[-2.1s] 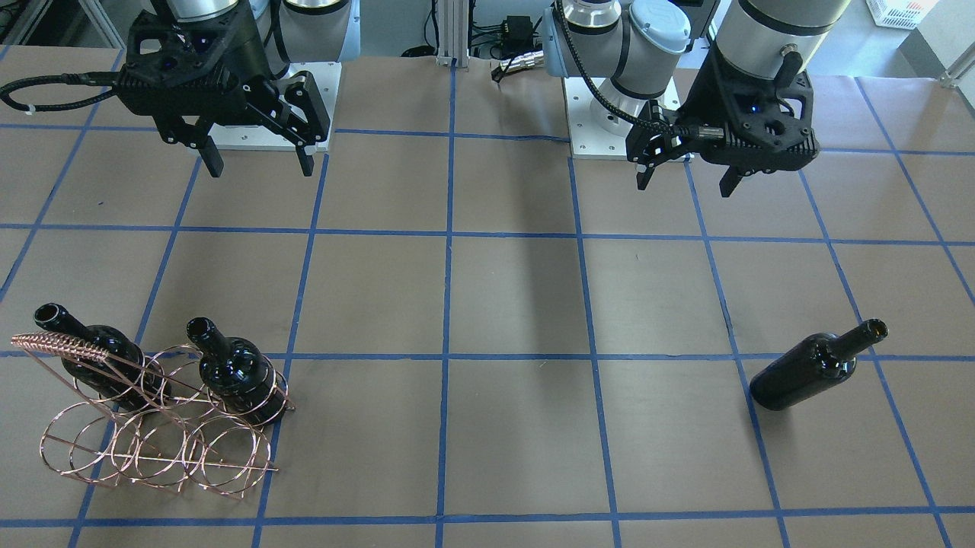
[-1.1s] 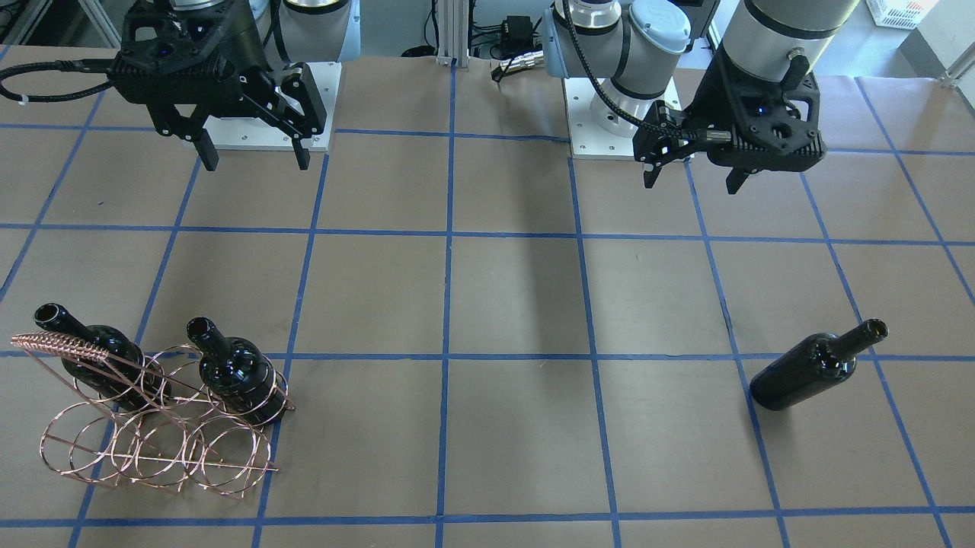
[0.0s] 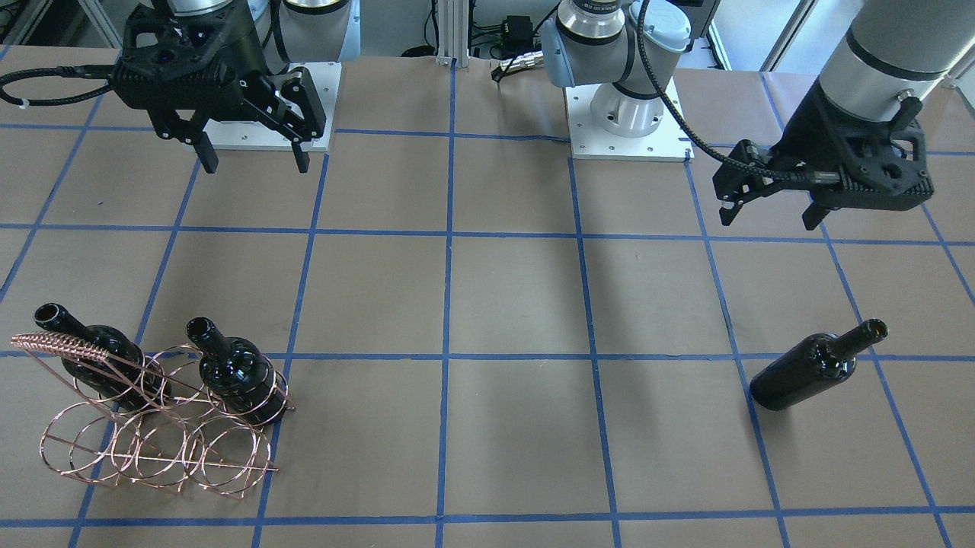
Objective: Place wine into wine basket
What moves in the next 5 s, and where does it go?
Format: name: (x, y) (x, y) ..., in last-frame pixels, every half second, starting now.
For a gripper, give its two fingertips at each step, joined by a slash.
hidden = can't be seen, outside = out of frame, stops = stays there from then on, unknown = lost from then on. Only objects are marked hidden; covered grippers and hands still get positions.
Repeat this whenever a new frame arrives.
dark wine bottle: (814, 367) (814, 367) (814, 367) (814, 367) (814, 367) (814, 367) (814, 367) (814, 367) (814, 366) (773, 363) (691, 355)
robot's left gripper: (803, 224)/(727, 221) (876, 237)/(800, 237) (934, 289)/(861, 287) (915, 344)/(849, 341) (892, 355)/(832, 353) (875, 352)/(824, 350) (864, 338)/(823, 337) (856, 339)/(826, 337) (854, 338)/(832, 337) (837, 329)/(814, 328) (721, 320)/(697, 320)

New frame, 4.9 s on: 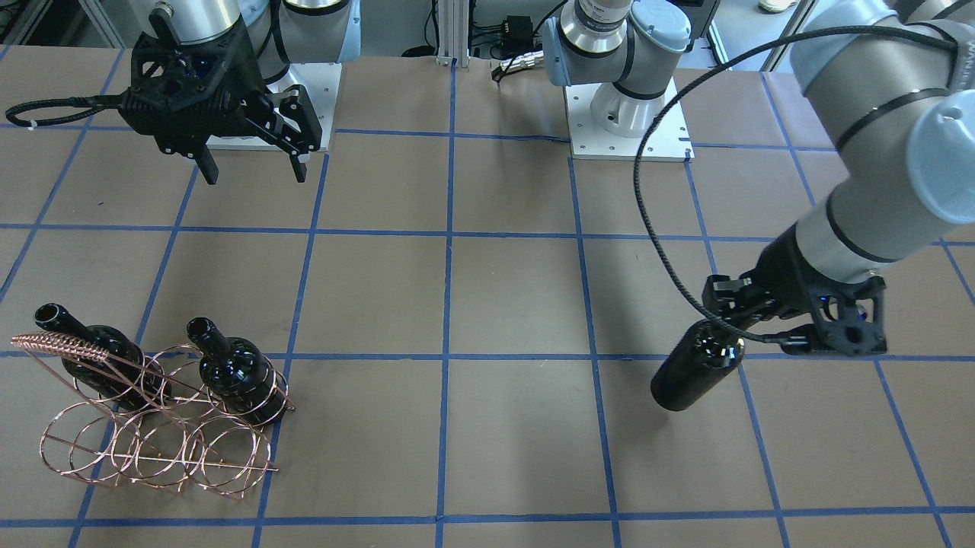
dark wine bottle: (702, 359) (589, 314) (527, 279) (500, 250) (483, 235) (474, 228) (471, 225) stops
robot's left gripper: (736, 322)/(712, 322) (607, 284)/(583, 283) (525, 234)/(502, 233) (505, 213)/(483, 212) (495, 204)/(474, 202) (487, 199)/(465, 197) (487, 198)/(465, 196) (488, 198)/(467, 196) (487, 199)/(467, 197) (497, 200)/(458, 196) (510, 197)/(450, 191)

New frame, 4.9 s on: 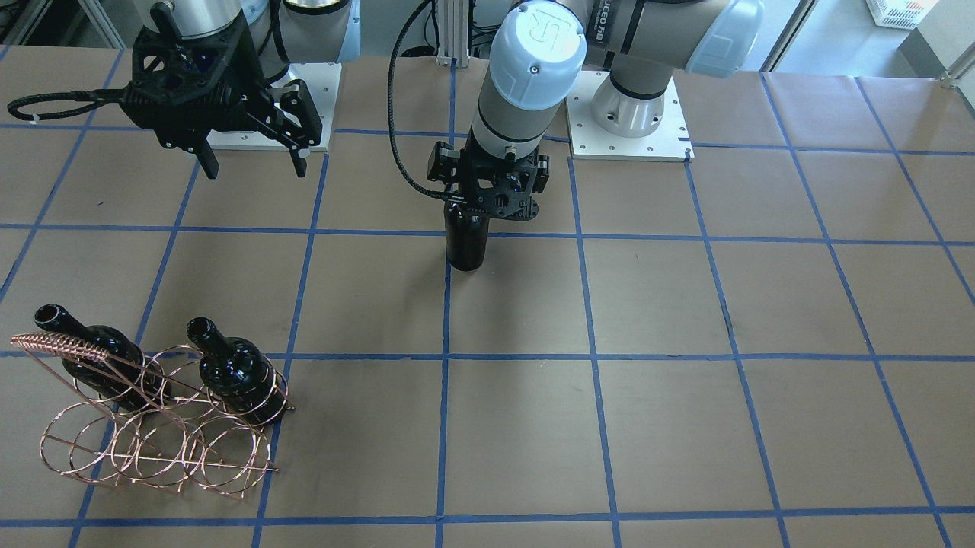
robot's left gripper: (509, 197)/(449, 190) (558, 212)/(491, 206) (710, 231)/(636, 231) (748, 225)/(673, 229) (745, 217)/(671, 220) stops
robot's right gripper: (299, 176)/(217, 176) (317, 175)/(238, 173) (414, 170)/(342, 164) (493, 164)/(427, 157) (500, 180)/(438, 172) (492, 184)/(439, 176) (475, 185)/(455, 182) (466, 185)/(461, 185) (438, 178)/(432, 177) (481, 175)/(444, 170) (489, 183)/(452, 178)

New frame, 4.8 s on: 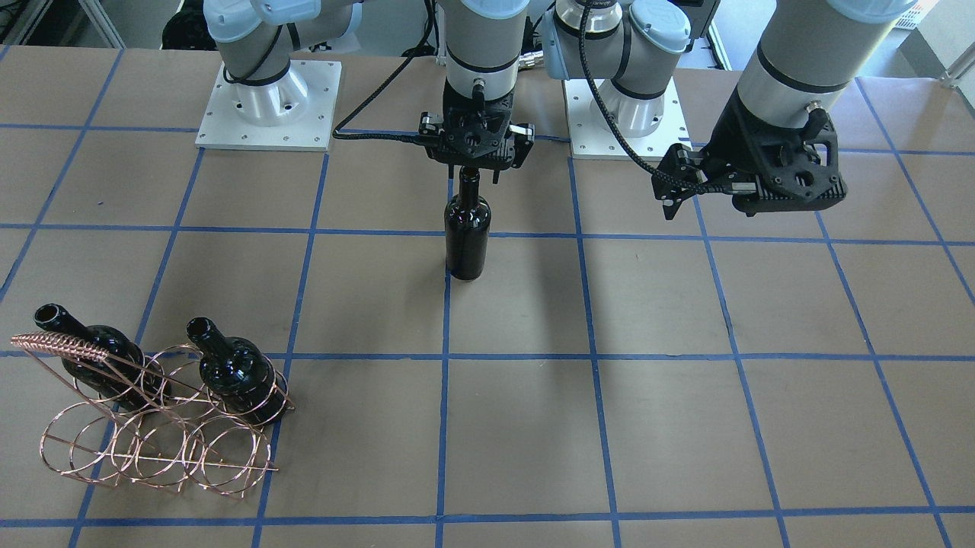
dark wine bottle: (468, 228) (468, 228) (468, 228) (464, 229) (460, 230) (375, 229) (269, 231) (207, 268) (145, 306) (136, 323) (140, 335)
robot's right gripper: (491, 180)/(451, 175) (483, 186)/(450, 183) (477, 191)/(447, 187) (477, 193)/(456, 191) (473, 192)/(451, 190) (411, 182)/(387, 180) (250, 180)/(223, 180) (139, 201)/(108, 200) (100, 248)/(66, 247) (89, 289)/(55, 290) (92, 294)/(57, 296)

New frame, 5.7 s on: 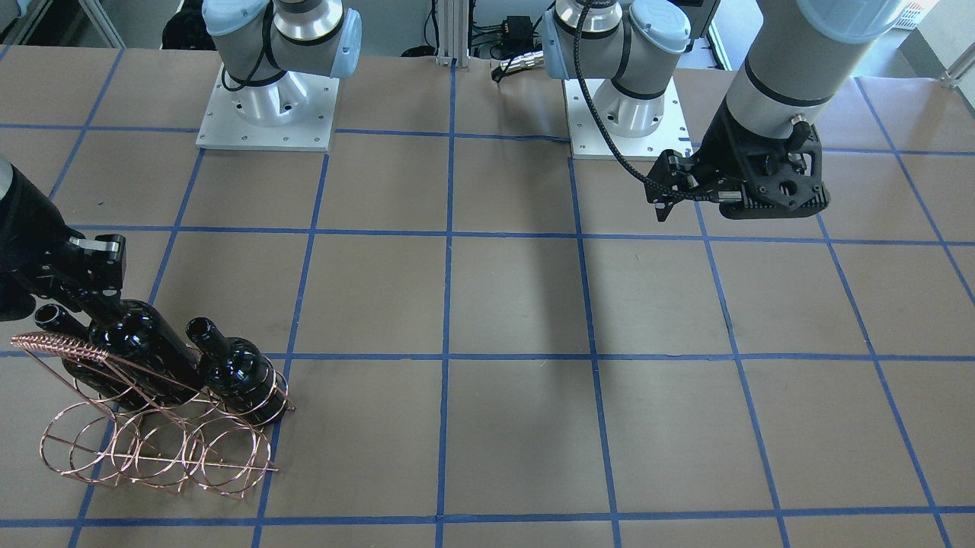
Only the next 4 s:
dark wine bottle: (146, 350) (154, 358) (164, 363) stops
robot's left gripper: (733, 214)/(662, 217) (732, 212)/(661, 215) (734, 215)/(662, 218) (734, 216)/(662, 219) (734, 216)/(662, 219) (744, 213)/(671, 218) (732, 197)/(655, 200) (699, 184)/(622, 182) (697, 182)/(621, 182)
robot's right gripper: (107, 301)/(75, 303) (119, 318)/(87, 321) (131, 330)/(100, 333) (139, 283)/(49, 291) (181, 191)/(86, 191) (294, 185)/(207, 180) (247, 195)/(162, 189) (255, 193)/(172, 185) (264, 198)/(180, 190)

